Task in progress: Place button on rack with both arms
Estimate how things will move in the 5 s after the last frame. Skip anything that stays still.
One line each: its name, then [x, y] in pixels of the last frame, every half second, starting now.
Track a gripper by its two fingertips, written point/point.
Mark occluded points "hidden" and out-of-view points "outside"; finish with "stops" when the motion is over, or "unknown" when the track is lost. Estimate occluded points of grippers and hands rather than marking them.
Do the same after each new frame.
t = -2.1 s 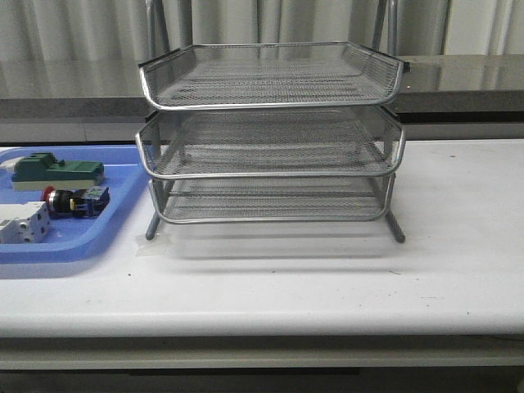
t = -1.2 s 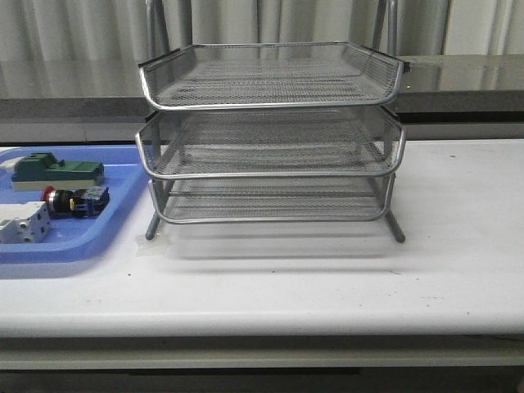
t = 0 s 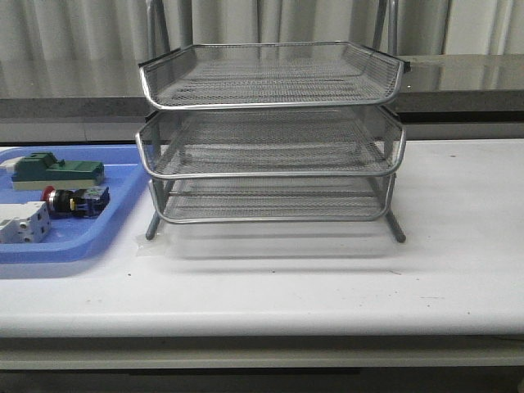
silver wire mesh tray: [270, 142] [270, 142] [270, 142] [270, 142] [269, 142] [269, 160] [273, 183] stops
robot's right gripper: outside [492, 123]/outside [407, 137]/[432, 167] [366, 137]/[386, 165] [372, 154]/[377, 162] [395, 193]/[402, 200] [412, 212]/[430, 232] [432, 230]/[483, 268] outside outside outside

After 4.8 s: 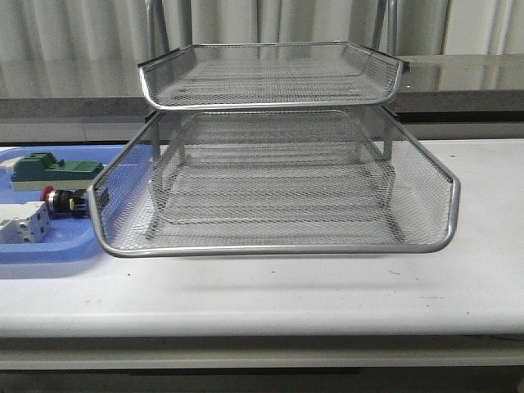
red push button switch: [75, 201] [75, 201] [75, 201] [75, 201] [75, 201] [75, 201] [75, 201] [75, 201] [75, 201] [73, 190] [59, 131]
robot's left gripper: outside outside outside outside outside outside [25, 85]/[58, 101] [77, 148]/[93, 165] [80, 188]/[92, 206] [82, 208]/[91, 223] [80, 200]/[85, 209]

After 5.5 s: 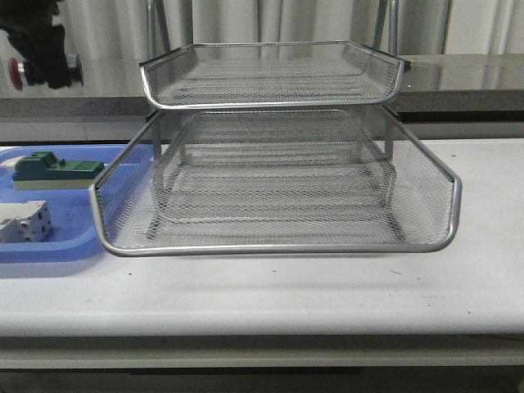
red push button switch: [46, 72] [30, 21] [88, 32] [251, 134] [265, 175] [271, 192] stops
robot's left gripper: [55, 75]/[64, 84] outside [113, 37]/[118, 44] [272, 139]/[281, 156] [275, 159]/[293, 191] [227, 92]/[256, 111] outside/[32, 15] outside outside outside outside

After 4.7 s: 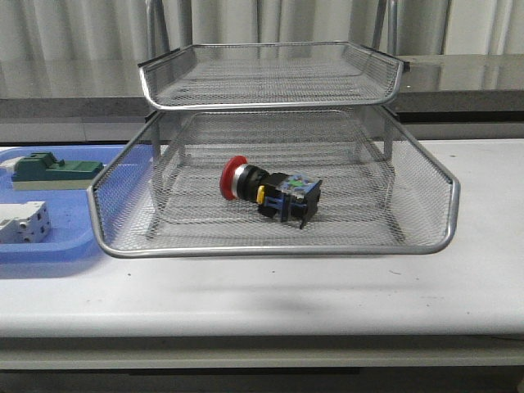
red push button switch: [271, 192] [271, 192] [271, 192] [271, 192] [270, 187] [265, 165] [271, 136] stops
silver wire mesh tray: [273, 183] [273, 183] [273, 183] [273, 183] [273, 180] [270, 161] [271, 139] stops
robot's right gripper: outside outside outside [412, 289]/[412, 289] [298, 315]/[298, 315] [267, 249]/[267, 249] [272, 201]/[272, 201] [308, 137]/[308, 137] outside outside outside

